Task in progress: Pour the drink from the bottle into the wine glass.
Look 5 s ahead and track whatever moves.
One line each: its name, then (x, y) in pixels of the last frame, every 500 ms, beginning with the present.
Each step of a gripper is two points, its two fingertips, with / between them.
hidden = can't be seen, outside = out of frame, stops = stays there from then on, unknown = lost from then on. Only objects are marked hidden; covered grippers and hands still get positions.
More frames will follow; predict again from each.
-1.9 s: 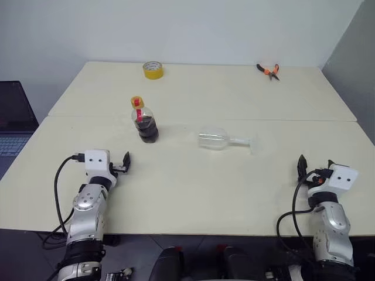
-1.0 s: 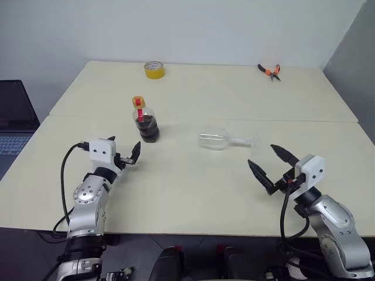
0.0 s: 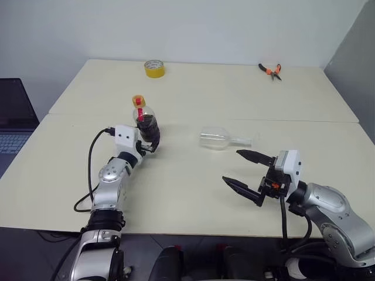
plastic bottle of dark drink: (145, 122) (146, 121) (147, 119) (172, 134) (204, 158) (212, 163) (212, 164) (212, 165) (212, 166) (213, 164) (213, 160)
yellow bottle cap: (138, 102) (139, 101) (141, 100) (166, 114) (205, 136) (215, 143) (216, 145) (218, 147) (219, 149) (220, 147) (221, 142)
left gripper: (137, 126)/(159, 134) (137, 121)/(160, 127) (137, 117)/(161, 119) (165, 131)/(185, 136) (207, 154)/(215, 166) (216, 159)/(222, 172) (217, 160)/(223, 173) (218, 160)/(224, 172) (218, 159)/(224, 171) (218, 158)/(225, 169) (216, 155)/(223, 165)
right gripper: (222, 177)/(236, 151) (221, 173)/(235, 147) (220, 169)/(234, 143) (216, 164)/(233, 139) (212, 161)/(229, 134) (206, 155)/(220, 130) (207, 149)/(215, 135) (209, 150)/(215, 136) (212, 155)/(218, 131) (213, 152)/(225, 126) (209, 143)/(229, 125)

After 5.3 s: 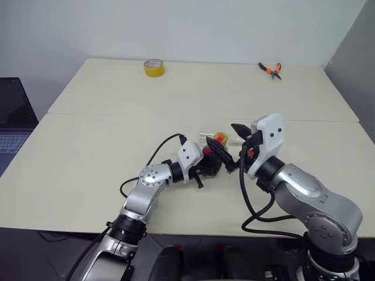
left gripper: (215, 153)/(223, 163) (216, 153)/(223, 164) (218, 155)/(225, 166) (219, 155)/(227, 166) (221, 154)/(228, 165) stops
right gripper: (206, 137)/(231, 124) (212, 137)/(225, 129) (214, 143)/(222, 134) (218, 150)/(224, 132) (213, 144)/(227, 125) (210, 139)/(232, 120) (221, 146)/(242, 127) (224, 152)/(243, 131) (225, 141)/(247, 122) (230, 145)/(251, 126) (219, 145)/(239, 125)

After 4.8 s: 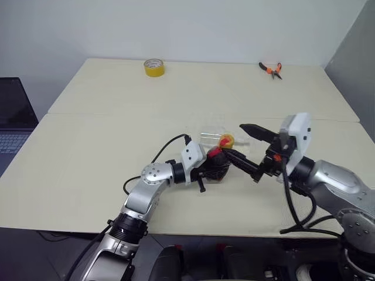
plastic bottle of dark drink: (219, 160) (220, 160) (220, 161) (220, 162) (220, 162) (221, 161) (221, 162) (223, 160) (223, 160) (185, 134) (156, 117)
yellow bottle cap: (226, 142) (227, 142) (227, 142) (227, 143) (229, 143) (227, 135) (271, 140) (287, 172) (280, 180) hidden hidden
left gripper: (223, 153)/(231, 164) (223, 153)/(231, 164) (223, 154)/(231, 165) (224, 155)/(231, 166) (224, 156)/(232, 167) (224, 154)/(233, 165) (224, 154)/(233, 165) (226, 153)/(235, 164) (226, 153)/(235, 164) (181, 130)/(196, 138) (148, 116)/(165, 120)
right gripper: (221, 148)/(240, 125) (220, 144)/(240, 126) (227, 150)/(246, 131) (218, 145)/(237, 128) (218, 145)/(230, 136) (217, 136)/(230, 129) (261, 142)/(273, 135) (278, 170)/(290, 167) (269, 183)/(291, 174) (230, 176)/(248, 152) (213, 166)/(228, 139)

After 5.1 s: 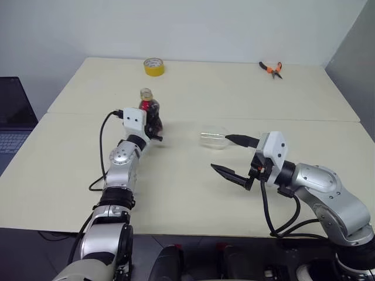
plastic bottle of dark drink: (151, 114) (139, 119) (137, 121) stops
clear wine glass: (225, 140) (225, 140) (225, 140) (225, 140) (225, 140) (225, 140) (221, 124) (194, 130) (193, 132) (206, 139) (203, 139)
left gripper: (142, 114)/(159, 117) (131, 119)/(152, 120) (131, 135)/(156, 138) (148, 142)/(170, 152) (174, 138)/(190, 158) (181, 138)/(194, 160) (176, 139)/(190, 160) (164, 138)/(178, 159) (166, 135)/(179, 157) (166, 129)/(179, 152) (168, 130)/(181, 153)
right gripper: (210, 164)/(225, 136) (209, 162)/(223, 135) (219, 165)/(235, 139) (231, 162)/(245, 138) (241, 152)/(247, 130) (241, 143)/(243, 130) (235, 133)/(237, 126) (195, 147)/(204, 145) (190, 150)/(201, 147) (187, 159)/(207, 152) (191, 163)/(210, 149)

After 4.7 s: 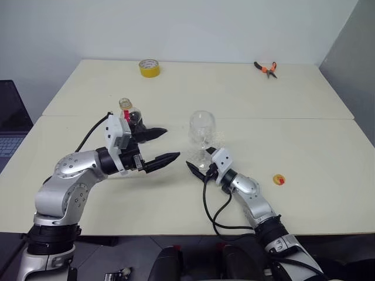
plastic bottle of dark drink: (137, 121) (137, 121) (137, 121) (137, 121) (137, 121) (137, 121) (138, 120) (152, 117) (175, 111) (184, 104) (187, 98)
left gripper: (168, 130)/(180, 153) (168, 129)/(181, 153) (159, 131)/(176, 150) (134, 134)/(157, 146) (121, 131)/(147, 137) (124, 124)/(150, 129) (128, 120)/(150, 123) (143, 116)/(159, 120) (169, 107)/(181, 115) (180, 97)/(186, 106) (184, 89)/(188, 98)
right gripper: (186, 161)/(206, 149) (194, 164)/(213, 149) (212, 173)/(229, 152) (218, 179)/(233, 153) (217, 179)/(232, 150) (217, 176)/(231, 148) (216, 175)/(231, 146) (218, 165)/(236, 139) (212, 153)/(233, 129) (203, 148)/(225, 125) (201, 148)/(223, 125)

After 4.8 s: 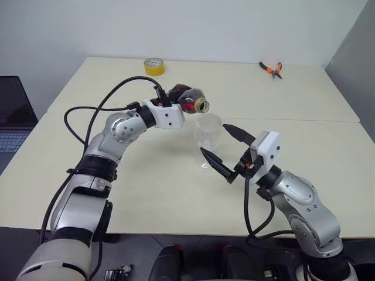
plastic bottle of dark drink: (187, 98) (186, 96) (186, 94) (186, 92) (187, 89) (188, 85) (186, 83) (186, 83) (186, 83) (186, 85) (185, 91)
left gripper: (183, 90)/(187, 100) (185, 87)/(188, 97) (187, 85)/(188, 94) (189, 82)/(190, 91) (191, 79)/(191, 89) (191, 76)/(192, 85) (190, 74)/(191, 83) (190, 75)/(191, 84) (190, 75)/(191, 84) (187, 77)/(190, 86) (182, 83)/(187, 93)

